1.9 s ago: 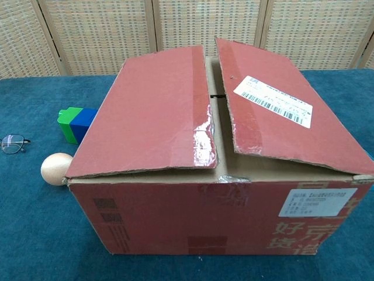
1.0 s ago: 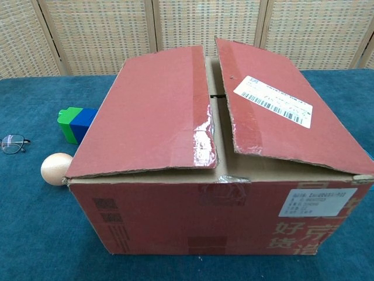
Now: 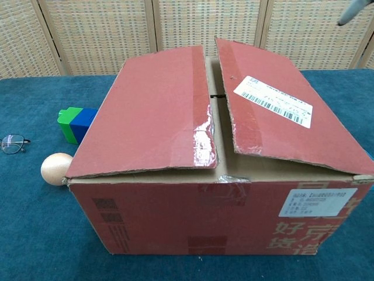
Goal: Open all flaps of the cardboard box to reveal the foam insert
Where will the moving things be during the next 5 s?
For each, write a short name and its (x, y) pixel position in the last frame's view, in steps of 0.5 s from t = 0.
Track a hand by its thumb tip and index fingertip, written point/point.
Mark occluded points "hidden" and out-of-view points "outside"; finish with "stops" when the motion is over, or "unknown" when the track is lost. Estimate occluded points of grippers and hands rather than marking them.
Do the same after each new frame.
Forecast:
red cardboard box: (215, 151) (215, 151) (215, 151) (215, 151) (215, 151) (215, 151) (215, 151) (215, 151) (216, 149) (224, 140) (226, 140)
right robot hand: (373, 20)/(340, 23) (293, 18)/(251, 37) (263, 31)/(228, 52) (245, 47)/(214, 66) (245, 58)/(216, 76) (238, 59)/(211, 77) (235, 63)/(210, 80) (239, 59)/(217, 75) (255, 25)/(230, 45) (304, 0)/(269, 9) outside

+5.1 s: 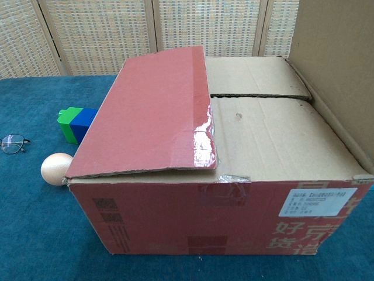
red cardboard box: (227, 139) (226, 142) (217, 152) (216, 152) (216, 152) (216, 152) (216, 152) (216, 152) (216, 151) (214, 149) (198, 142)
left robot hand: outside outside outside (0, 26)/(27, 23) (26, 19)/(98, 25) (116, 20)/(182, 58) (184, 49)/(233, 89) (192, 66)/(224, 108) (175, 39)/(206, 85) (134, 0)/(174, 44) outside

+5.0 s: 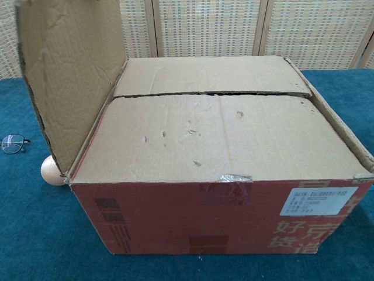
red cardboard box: (198, 142) (188, 146) (203, 154) (206, 155) (206, 155) (206, 155) (206, 155) (206, 155) (206, 143) (206, 136) (206, 138)
left robot hand: outside (6, 0)/(46, 15) (20, 16)/(60, 7) (78, 54)/(119, 12) (122, 81)/(158, 30) (140, 97)/(172, 44) (147, 101)/(178, 47) (146, 80)/(172, 23) (143, 37)/(168, 6) (148, 4)/(171, 0) (145, 10)/(168, 0)

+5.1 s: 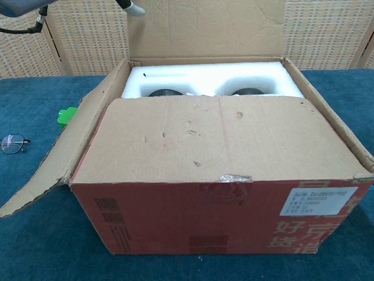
red cardboard box: (206, 138) (206, 155) (206, 155) (206, 155) (206, 155) (206, 155) (206, 155) (208, 145) (210, 130) (196, 130) (203, 167)
left robot hand: (144, 12)/(167, 0) (137, 9)/(154, 0) (141, 16)/(145, 22) (151, 35)/(148, 65) (163, 68)/(159, 92) (165, 75)/(159, 100) (163, 65)/(158, 94) (156, 28)/(154, 63) (153, 13)/(149, 38) (137, 28)/(142, 41) (108, 67)/(122, 37)

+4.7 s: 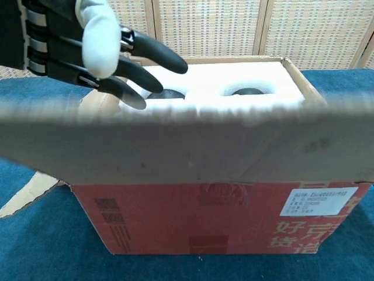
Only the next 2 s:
red cardboard box: (198, 155) (207, 174) stops
left robot hand: (100, 71)/(120, 44) (112, 64)/(124, 32) (51, 33)/(55, 14) (2, 8)/(0, 0) outside

